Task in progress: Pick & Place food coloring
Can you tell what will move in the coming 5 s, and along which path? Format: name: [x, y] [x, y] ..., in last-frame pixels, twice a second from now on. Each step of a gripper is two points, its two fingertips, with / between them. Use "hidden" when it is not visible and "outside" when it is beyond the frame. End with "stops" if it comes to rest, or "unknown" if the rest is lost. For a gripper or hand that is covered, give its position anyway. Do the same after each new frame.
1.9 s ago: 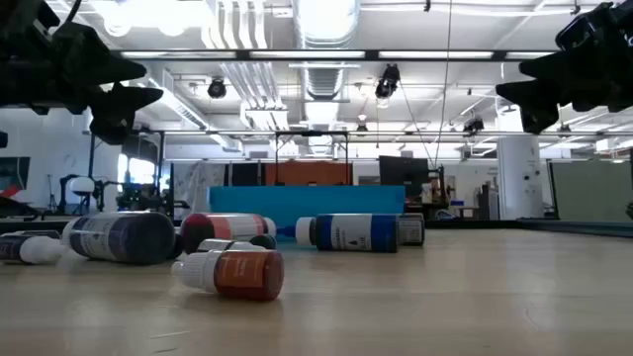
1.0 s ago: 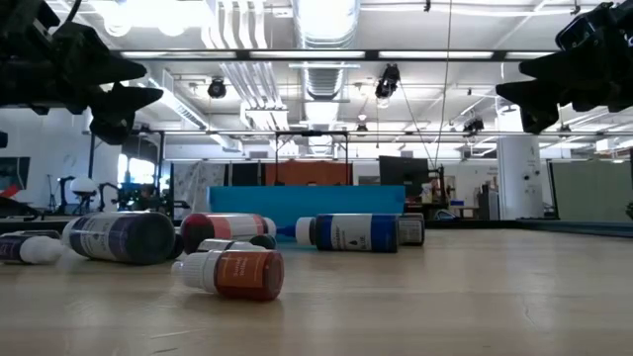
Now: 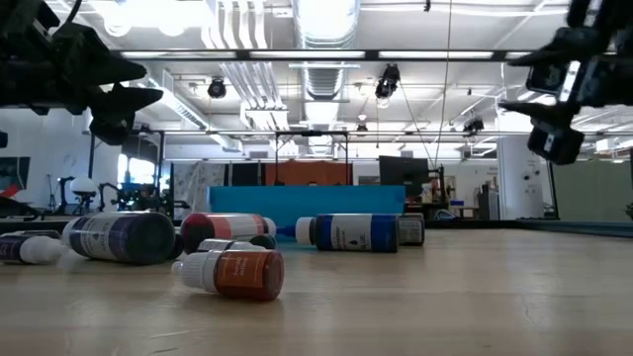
blue food coloring bottle: [345, 232] [345, 232] [345, 232] [345, 232] [345, 232] [345, 232] [344, 232] [348, 232] [351, 224] [348, 188] [344, 151]
robot's left gripper: [158, 99]/[147, 83] [158, 100]/[147, 83] [158, 100]/[147, 83] [158, 102]/[151, 78] [158, 92]/[155, 65] [153, 113]/[150, 87] [153, 125]/[149, 100] [153, 130]/[149, 106] [153, 132]/[149, 108] [154, 131]/[150, 107] [155, 128]/[152, 103]
robot's right gripper: [502, 68]/[495, 103] [454, 129]/[460, 158] [415, 152]/[425, 165] [364, 166]/[377, 173] [349, 164]/[361, 172] [334, 176]/[339, 186] [297, 224]/[308, 225] [304, 244]/[314, 242] [311, 231]/[318, 230] [280, 88]/[291, 94] [331, 146]/[345, 150]

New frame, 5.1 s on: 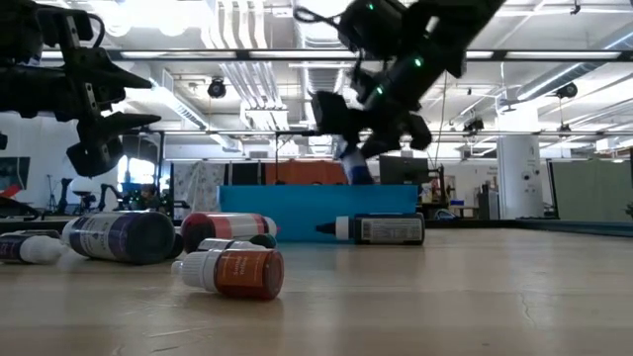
blue food coloring bottle: [353, 163] [368, 196] [363, 198] stops
black food coloring bottle: [377, 228] [377, 228] [377, 228] [377, 228] [377, 228] [377, 228] [381, 229] [393, 229] [404, 230] [409, 230] [419, 230]
robot's left gripper: [155, 128]/[152, 103] [155, 128]/[153, 102] [156, 129]/[155, 104] [156, 129]/[155, 104] [156, 132]/[155, 107] [157, 139]/[157, 115] [157, 141]/[157, 117] [156, 144]/[157, 120] [156, 147]/[157, 124] [155, 151]/[156, 128] [155, 153]/[156, 130]
robot's right gripper: [340, 160]/[355, 162] [357, 182]/[374, 184] [361, 179]/[377, 182] [367, 158]/[386, 160] [410, 208]/[407, 202] [343, 212]/[346, 206] [350, 223]/[351, 212] [346, 236]/[354, 227] [378, 246]/[377, 234] [380, 249]/[374, 237] [379, 246]/[375, 240]

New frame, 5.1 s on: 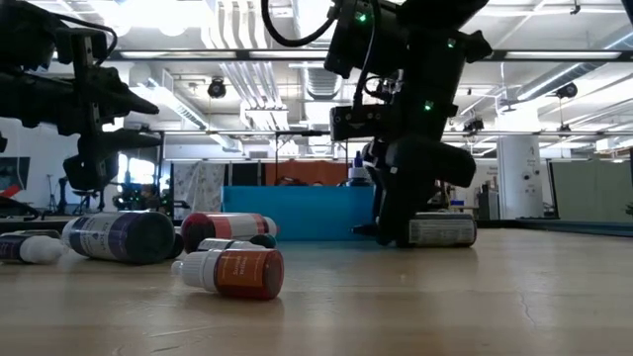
black food coloring bottle: [421, 230] [394, 97] [390, 148] [374, 187] [369, 199] stops
robot's left gripper: [155, 154]/[156, 131] [155, 155]/[157, 131] [155, 155]/[157, 132] [155, 157]/[157, 134] [155, 157]/[158, 133] [155, 156]/[158, 133] [167, 137]/[169, 113] [95, 130]/[83, 111] [129, 173]/[108, 172] [123, 196]/[84, 199] [119, 228]/[69, 238]
robot's right gripper: [380, 241]/[377, 236] [378, 94]/[390, 97] [379, 135]/[389, 139] [356, 169]/[365, 172] [352, 173]/[366, 177] [349, 167]/[363, 172] [348, 131]/[360, 141] [399, 147]/[406, 153] [412, 154]/[421, 160] [418, 161]/[427, 165] [426, 171]/[434, 173]

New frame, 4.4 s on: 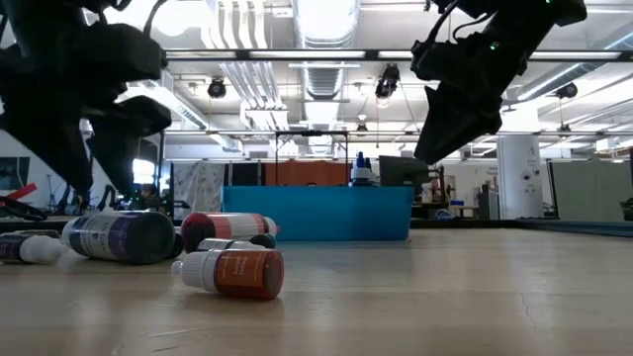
large purple food coloring bottle: [118, 237] [119, 237] [120, 237] [111, 237] [109, 237] [109, 237] [110, 237] [123, 236] [20, 149] hidden hidden
robot's left gripper: [126, 190]/[94, 191] [121, 219]/[72, 227] [110, 241]/[76, 248] [66, 218]/[53, 219] [80, 194]/[67, 193] [92, 227]/[53, 230] [98, 237]/[60, 240] [90, 235]/[72, 235] outside outside outside
robot's right gripper: [417, 160]/[426, 164] [424, 169]/[433, 171] [430, 176]/[438, 178] [433, 179]/[441, 180] [430, 177]/[439, 178] [439, 187]/[447, 186] [441, 190]/[449, 189] [441, 190]/[449, 189] [439, 190]/[450, 190] [436, 189]/[454, 194] [439, 192]/[457, 197]

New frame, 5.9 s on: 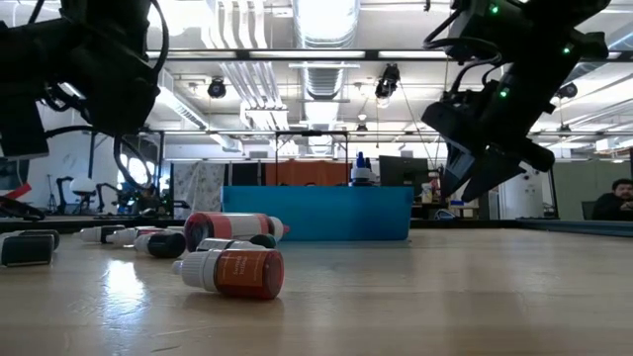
robot's left gripper: outside outside outside outside outside outside outside outside outside outside [113, 115]/[123, 111]

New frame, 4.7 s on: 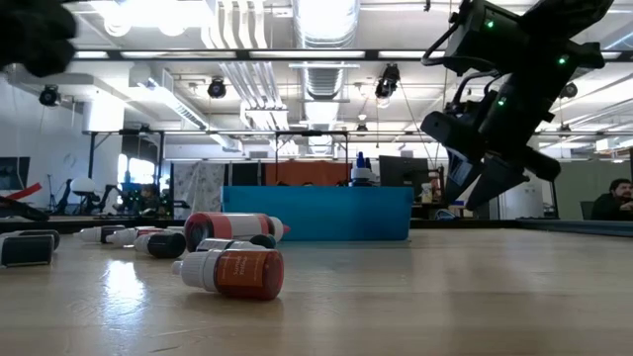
large purple food coloring bottle: hidden [159, 129] [247, 164] [258, 200] stops
robot's left gripper: outside [162, 104]/[169, 100] [256, 137]/[260, 136] [256, 169]/[258, 170] [261, 167]/[263, 170] [256, 135]/[260, 138] [206, 114]/[209, 110] [144, 173]/[144, 165] [216, 196]/[226, 186] [268, 202]/[287, 198] [265, 224]/[286, 223]
robot's right gripper: [447, 205]/[466, 209] [448, 206]/[467, 211] [448, 206]/[467, 211] [448, 206]/[467, 211] [448, 206]/[467, 211] [442, 205]/[460, 210] [402, 172]/[408, 183] [390, 157]/[409, 180] [447, 192]/[479, 212] [481, 209]/[513, 226] [486, 212]/[512, 227]

